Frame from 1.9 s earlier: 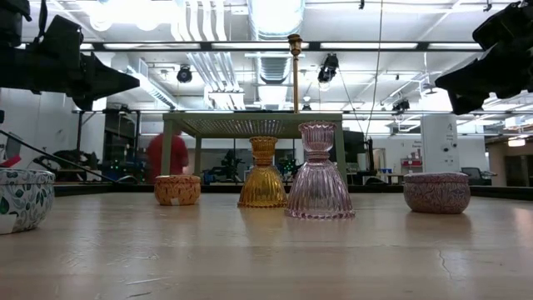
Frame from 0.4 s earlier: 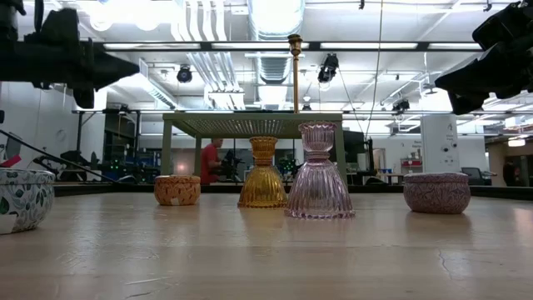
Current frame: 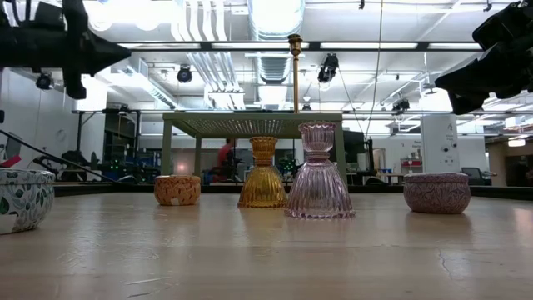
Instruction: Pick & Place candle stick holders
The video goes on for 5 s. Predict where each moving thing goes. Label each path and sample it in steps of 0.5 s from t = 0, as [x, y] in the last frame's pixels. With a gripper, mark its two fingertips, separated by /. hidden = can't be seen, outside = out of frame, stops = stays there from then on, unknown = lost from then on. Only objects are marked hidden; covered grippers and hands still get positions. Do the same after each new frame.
robot's left gripper: [133, 54]/[133, 54] [125, 30]/[125, 29] [67, 39]/[66, 38] [32, 77]/[23, 66] outside outside outside outside outside outside outside

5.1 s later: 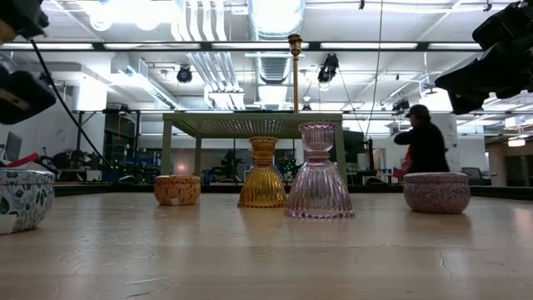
slender brass candlestick: [3, 62] [88, 57] [173, 52] [236, 52] [247, 76] stops
white tin with green leaf pattern: [8, 201] [15, 201] [21, 202] stops
robot's left gripper: outside [59, 28]/[56, 25] [178, 31]/[178, 29] [236, 53]/[236, 52] [246, 84]/[247, 83] [244, 89]/[246, 88] [242, 92]/[249, 89] [245, 85]/[251, 81] [242, 84]/[248, 81] [241, 89]/[246, 86] [237, 86]/[241, 84]

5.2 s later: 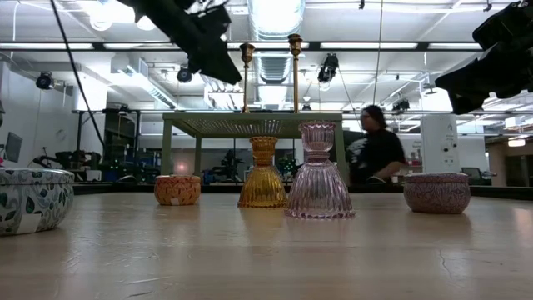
robot's left gripper: [233, 78]/[238, 76] [225, 81]/[231, 78] [227, 81]/[233, 76] [228, 77]/[234, 72] [229, 75]/[236, 70] [229, 75]/[236, 69] [235, 92]/[242, 88] [240, 93]/[247, 90] [242, 92]/[248, 89] [245, 89]/[246, 88] [248, 82]/[249, 82]

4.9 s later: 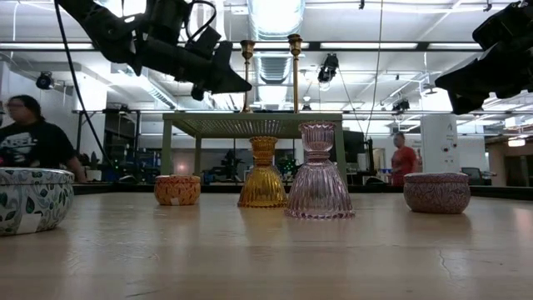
slender brass candlestick: [247, 78] [252, 72] [278, 70] [297, 76] stops
robot's left gripper: [247, 84]/[248, 83] [253, 74]/[254, 73] [278, 74]/[279, 73] [296, 84]/[297, 83] [298, 87]/[299, 86] [297, 90]/[299, 88] [292, 92]/[300, 87] [286, 83]/[294, 78] [284, 85]/[291, 80] [269, 66]/[275, 61] [222, 53]/[226, 46]

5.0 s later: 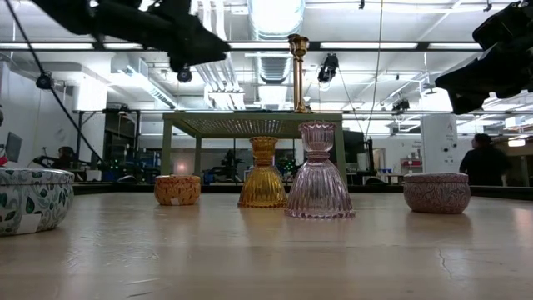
robot's left gripper: [222, 53]/[226, 46] [205, 38]/[200, 25] [195, 19]/outside [190, 36]/[172, 14] [193, 45]/[174, 23] [192, 46]/[172, 23] [184, 43]/[162, 18] [206, 105]/[194, 86] [270, 132]/[264, 109] [270, 149]/[273, 139] [268, 150]/[273, 144]

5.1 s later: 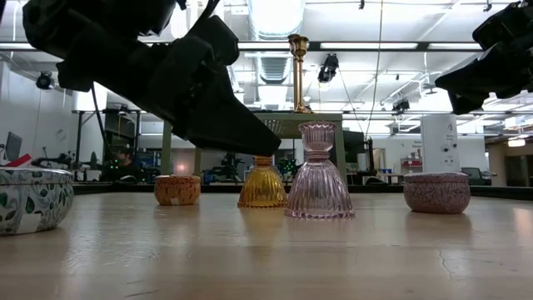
pink ribbed glass candle holder: [319, 171] [319, 171] [319, 171] [318, 170] [319, 169] [318, 157] [313, 125] [293, 87] [264, 55] [235, 24] [224, 22]
robot's left gripper: [268, 150]/[273, 144] [279, 161]/[291, 159] [307, 167]/[327, 166] [315, 161]/[337, 157] [320, 162]/[332, 159] [322, 144]/[332, 140] [320, 119]/[329, 111] [302, 68]/[309, 57] [271, 29]/[277, 16] [238, 2]/outside [229, 23]/[235, 15]

